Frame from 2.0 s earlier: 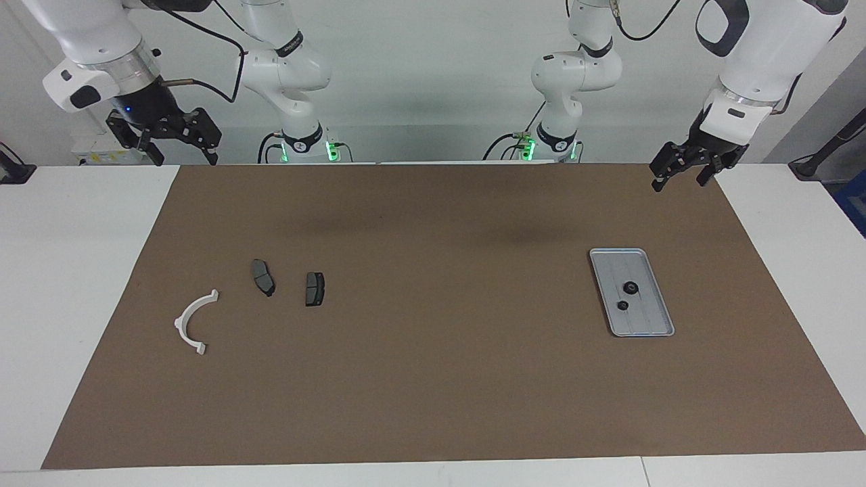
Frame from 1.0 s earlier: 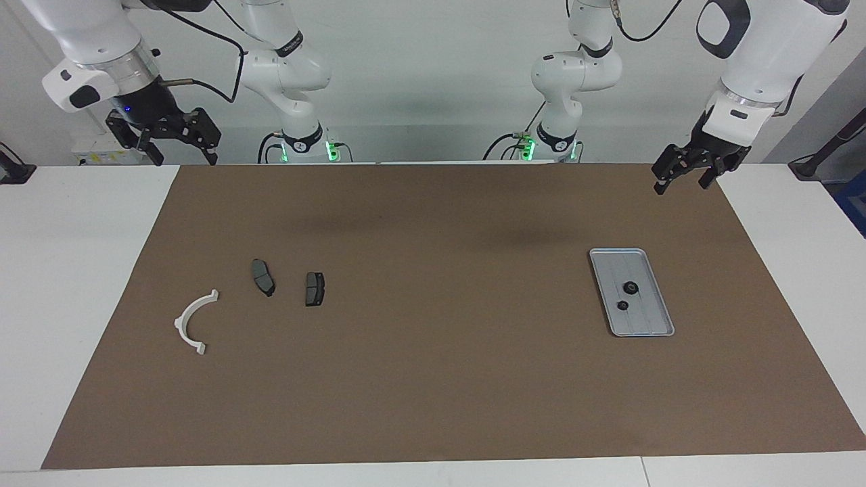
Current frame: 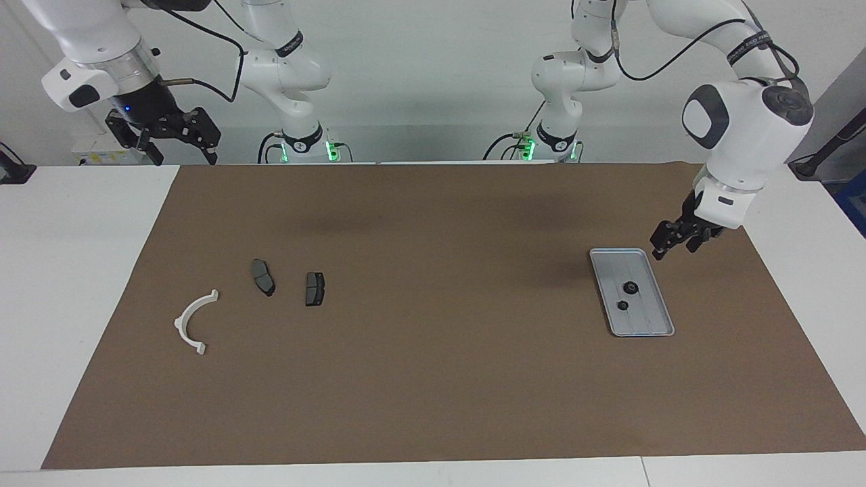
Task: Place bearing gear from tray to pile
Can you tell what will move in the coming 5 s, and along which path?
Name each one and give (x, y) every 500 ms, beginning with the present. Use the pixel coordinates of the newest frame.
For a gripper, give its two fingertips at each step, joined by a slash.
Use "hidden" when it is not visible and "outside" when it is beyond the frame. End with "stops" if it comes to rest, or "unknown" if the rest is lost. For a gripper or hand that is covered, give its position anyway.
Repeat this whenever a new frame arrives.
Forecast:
larger black bearing gear: (631, 287) (631, 287) (631, 287) (631, 287) (631, 287) (631, 287) (629, 286) (614, 280) (581, 280) (481, 287) (478, 302)
robot's left gripper: (659, 257)/(691, 249) (637, 277)/(662, 272) (627, 288)/(652, 284) (624, 291)/(648, 288) (623, 291)/(644, 288) (627, 292)/(640, 291) (629, 288)/(642, 287) (609, 283)/(621, 279) (548, 281)/(559, 275) (478, 292)/(489, 285) (478, 307)/(489, 300)
robot's right gripper: (161, 161)/(212, 161) (161, 161)/(212, 161) (162, 161)/(212, 161) (163, 162)/(214, 161) (165, 162)/(215, 161) (168, 162)/(219, 161) (173, 162)/(224, 160) (179, 164)/(230, 162) (198, 171)/(249, 169) (232, 180)/(283, 176) (277, 179)/(326, 170)

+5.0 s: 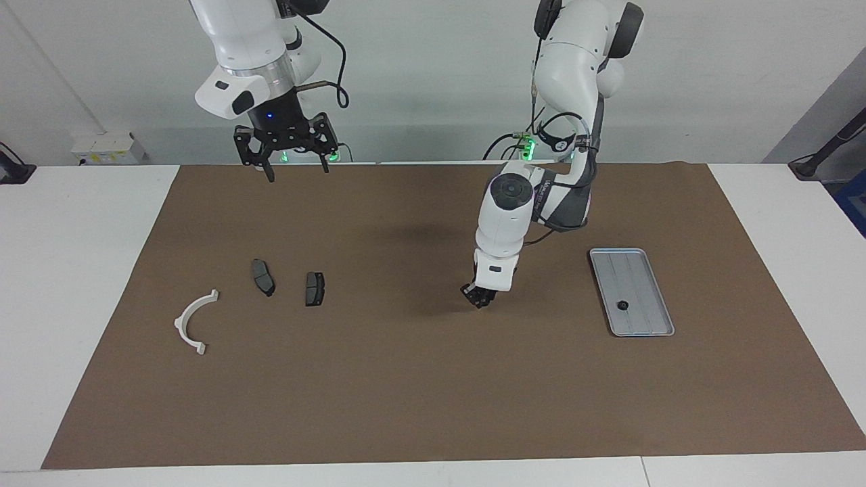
robot's left gripper: (478, 307)/(489, 300) (477, 309)/(488, 302) (475, 311)/(489, 302) (486, 313)/(512, 295) (559, 317)/(582, 304) (615, 316)/(640, 307) (613, 311)/(634, 305) stops
robot's right gripper: (273, 179)/(323, 171) (314, 172)/(362, 165) (319, 179)/(367, 171) (319, 181)/(367, 173) (339, 200)/(386, 192) (374, 229)/(418, 224) (411, 242)/(451, 233) (414, 259)/(453, 252) (396, 284)/(438, 278) (441, 274)/(480, 268) (440, 271)/(479, 267)

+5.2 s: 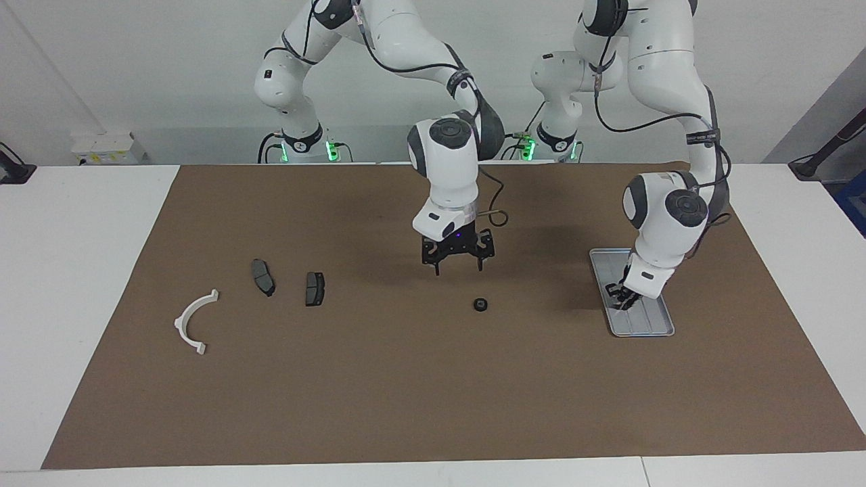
larger black bearing gear: (480, 304) (480, 304) (480, 304) (480, 304) (480, 304) (480, 304) (480, 304) (480, 304) (479, 305) (473, 301) (443, 286)
smaller black bearing gear: (622, 304) (622, 298) (618, 293) (608, 289) (609, 288) (609, 288) (609, 288) (609, 288) (609, 288) (606, 289) (578, 289)
robot's left gripper: (620, 308)/(629, 306) (620, 307)/(628, 304) (617, 292)/(625, 289) (606, 290)/(612, 286) (610, 290)/(616, 286) (609, 290)/(616, 286) (609, 290)/(616, 286) (609, 290)/(616, 286) (609, 290)/(616, 286) (608, 290)/(615, 286) (585, 292)/(591, 287)
robot's right gripper: (434, 288)/(474, 286) (445, 304)/(487, 300) (463, 305)/(503, 301) (463, 296)/(500, 294) (457, 298)/(493, 295) (454, 305)/(490, 303) (467, 303)/(503, 299) (471, 307)/(495, 305) (477, 307)/(492, 306) (465, 308)/(480, 307) (440, 285)/(458, 284)

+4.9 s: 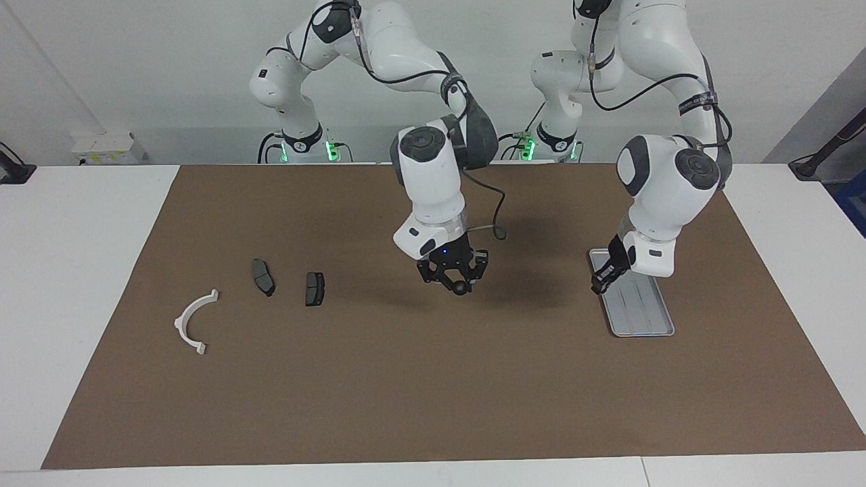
larger black bearing gear: (460, 288) (377, 276) (276, 254) (200, 238) (184, 244) (205, 262) (212, 271) (215, 282) (221, 302) (241, 316) (253, 313)
smaller black bearing gear: (597, 289) (511, 287) (443, 292) (431, 289) (440, 291) stops
robot's left gripper: (596, 292)/(602, 287) (508, 291)/(514, 285) (435, 294)/(443, 289) (434, 293)/(441, 288) (438, 294)/(445, 289) (440, 295)/(447, 290) (442, 299)/(461, 286) (496, 294)/(523, 270) (602, 273)/(627, 249) (671, 214)/(701, 195) (675, 187)/(706, 173)
robot's right gripper: (451, 289)/(468, 289) (366, 278)/(385, 278) (244, 248)/(264, 246) (159, 227)/(182, 224) (182, 254)/(202, 252) (200, 266)/(217, 265) (204, 273)/(221, 272) (204, 287)/(221, 287) (222, 311)/(240, 310) (234, 319)/(251, 317) (244, 315)/(260, 314)

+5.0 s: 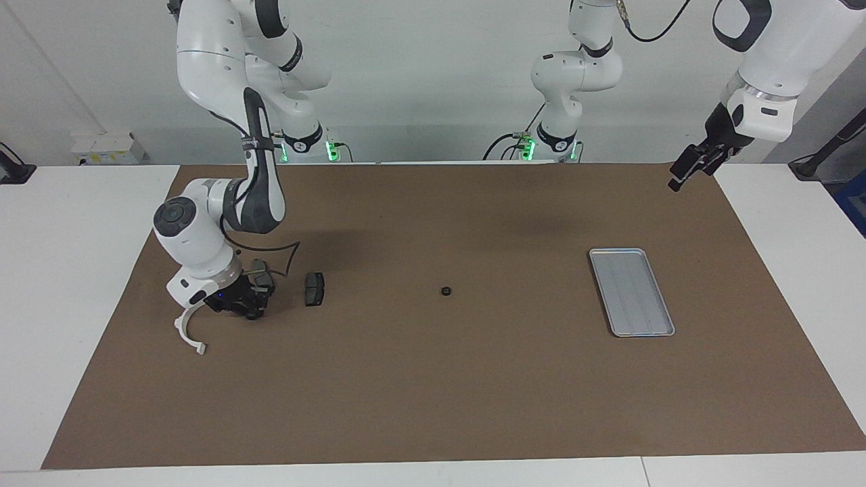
robot's left gripper: (677, 187)/(707, 172) (677, 195)/(708, 181) (668, 202)/(700, 188) (666, 200)/(699, 188) (662, 193)/(698, 183) (666, 191)/(705, 184) stops
robot's right gripper: (244, 315)/(260, 314) (240, 315)/(265, 313) (240, 294)/(280, 291) (289, 268)/(334, 265) (371, 246)/(415, 243) (405, 262)/(447, 258) (426, 278)/(465, 275) (416, 298)/(454, 294) (431, 291)/(467, 286) (426, 295)/(459, 291) (434, 291)/(463, 288)

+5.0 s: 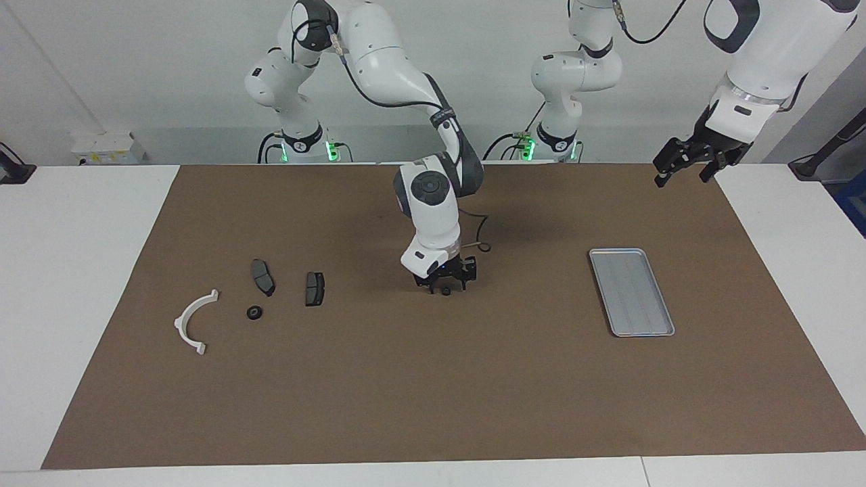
smaller black bearing gear: (445, 291) (445, 291) (448, 291) (429, 288) (380, 288) (323, 287) (280, 288) (285, 293) (278, 298) (277, 306) (278, 313)
robot's right gripper: (433, 291)/(463, 288) (441, 293)/(455, 291) (444, 292)/(453, 291) (424, 288)/(434, 288) (358, 287)/(370, 287) (295, 286)/(307, 286) (267, 288)/(279, 287) (280, 291)/(291, 291) (271, 299)/(282, 298) (272, 308)/(282, 307) (275, 314)/(285, 314)

